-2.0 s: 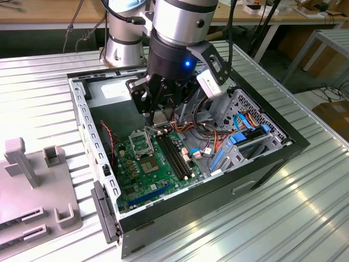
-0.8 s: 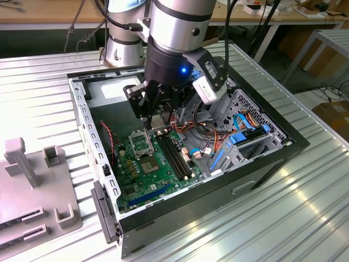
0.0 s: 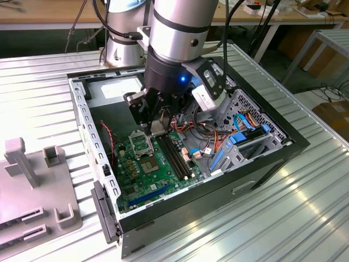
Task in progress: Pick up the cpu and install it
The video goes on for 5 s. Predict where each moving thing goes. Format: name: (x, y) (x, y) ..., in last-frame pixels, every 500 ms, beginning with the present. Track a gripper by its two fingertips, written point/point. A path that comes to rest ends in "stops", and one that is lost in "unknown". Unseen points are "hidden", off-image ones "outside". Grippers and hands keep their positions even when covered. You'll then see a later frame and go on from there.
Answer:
CPU with gray grip tab: (158, 129) (158, 131) (158, 132) (159, 134) (159, 135) (158, 138) (155, 141) stops
gripper: (164, 128)/(147, 132) (165, 131)/(148, 136) (165, 133)/(148, 137) (165, 133)/(148, 137) (165, 134)/(149, 139) (165, 135)/(149, 140) (161, 139)/(145, 143) (160, 141)/(145, 146) stops

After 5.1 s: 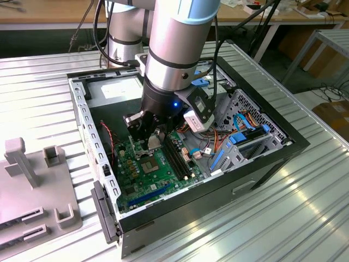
CPU with gray grip tab: (154, 143) (154, 145) (154, 147) (154, 151) (154, 153) (154, 156) (153, 159) (153, 161) (152, 161) stops
gripper: (160, 142)/(145, 146) (160, 143)/(145, 148) (161, 147)/(145, 152) (160, 150)/(145, 155) (160, 153)/(146, 157) (160, 155)/(145, 160) (159, 157)/(145, 162) (158, 159)/(144, 164) (158, 159)/(144, 164) stops

